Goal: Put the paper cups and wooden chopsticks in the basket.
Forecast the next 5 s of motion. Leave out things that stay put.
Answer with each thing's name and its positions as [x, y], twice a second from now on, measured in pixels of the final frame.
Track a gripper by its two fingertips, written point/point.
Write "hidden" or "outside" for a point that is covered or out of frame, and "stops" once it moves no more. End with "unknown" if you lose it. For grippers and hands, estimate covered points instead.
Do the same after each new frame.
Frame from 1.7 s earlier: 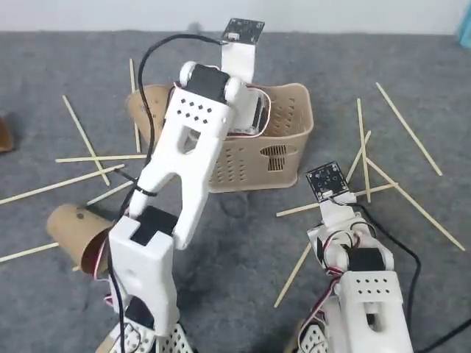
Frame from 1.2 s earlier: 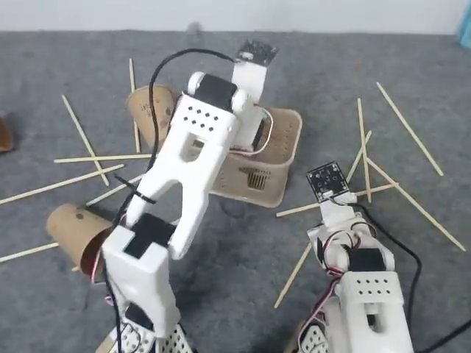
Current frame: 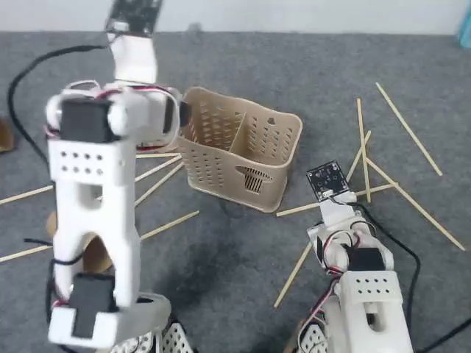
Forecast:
beige plastic basket: [238, 149] [236, 151] [234, 152] [232, 153] [225, 152] stops
left gripper: [153, 119]/[190, 114] [158, 127]/[193, 125] [163, 135]/[196, 135] [168, 143]/[199, 146] [160, 142]/[192, 142] [147, 139]/[193, 137] [117, 152]/[168, 147] [115, 174]/[161, 166] [113, 196]/[153, 185] [112, 213]/[147, 200] [112, 213]/[148, 200]

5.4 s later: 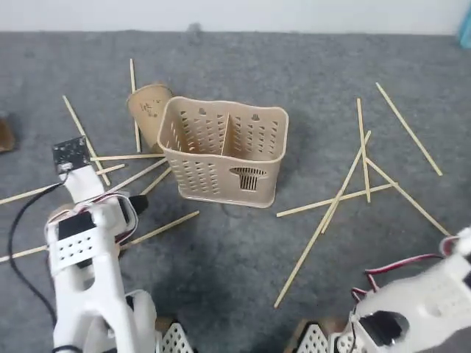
brown paper cup: hidden [430, 97] [266, 113] [263, 134] [256, 139] stops
right gripper: outside [465, 99]/[452, 104] [302, 90]/[288, 94] [298, 127]/[288, 132] [295, 118]/[281, 126] [337, 117]/[321, 127] outside outside outside outside outside

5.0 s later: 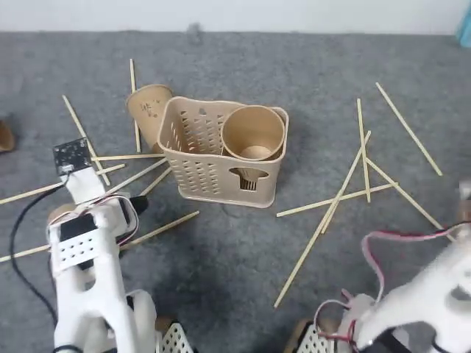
brown paper cup: hidden [377, 83] [287, 83] [274, 97] [268, 111] [269, 109] [255, 129] [252, 135] stops
left gripper: [113, 214]/[148, 200] [113, 214]/[148, 200] [112, 213]/[147, 199] [112, 213]/[147, 199] [112, 213]/[147, 199] [112, 213]/[147, 199] [111, 212]/[146, 196] [111, 212]/[146, 196] [94, 205]/[126, 187] [80, 229]/[102, 221] [80, 240]/[96, 238]
right gripper: outside [375, 88]/[352, 109] [291, 93]/[270, 113] [280, 108]/[255, 128] [277, 123]/[253, 145] [281, 122]/[258, 144] [283, 120]/[259, 139] [313, 158]/[299, 166] [325, 219]/[315, 224] [325, 244]/[318, 248] [326, 246]/[319, 251]

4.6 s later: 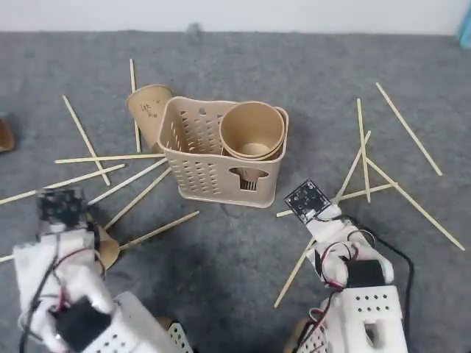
brown paper cup: [84, 238] [81, 237] [78, 236] [76, 229] [74, 218] [62, 198] [51, 188] [49, 191] [47, 191] [45, 191] [43, 193]
left gripper: [78, 235]/[97, 229] [80, 241]/[96, 240] [83, 246]/[95, 250] [78, 240]/[89, 244] [69, 226]/[80, 227] [50, 204]/[62, 197] [39, 194]/[49, 185] [32, 196]/[42, 188] [22, 191]/[34, 183] [14, 190]/[27, 183] [10, 197]/[20, 192]

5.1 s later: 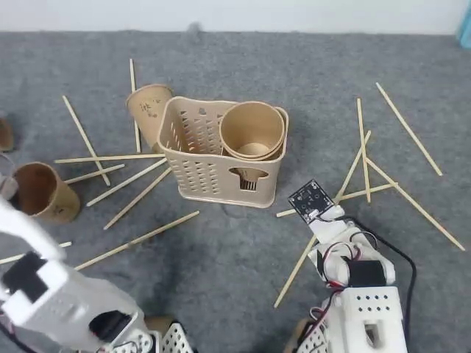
brown paper cup: [43, 193] [44, 192] [45, 192] [67, 165] [102, 122] [138, 79] [179, 85] [221, 104] [255, 121] [252, 129] [253, 129]
left gripper: [9, 199]/[19, 193] [14, 201]/[24, 195] [19, 203]/[29, 196] [40, 179]/[50, 172] [71, 137]/[81, 131] [103, 95]/[112, 89] [143, 96]/[152, 93] [185, 109]/[195, 108] [215, 120]/[225, 122] [196, 131]/[205, 135] [223, 115]/[230, 118]

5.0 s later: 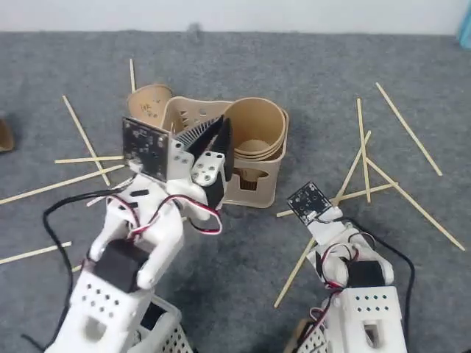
left gripper: [223, 115]/[230, 118] [230, 119]/[237, 122] [238, 123]/[244, 126] [179, 99]/[186, 99] [52, 65]/[63, 65] [4, 83]/[17, 86] [2, 102]/[12, 105] [0, 121]/[7, 124] outside outside outside

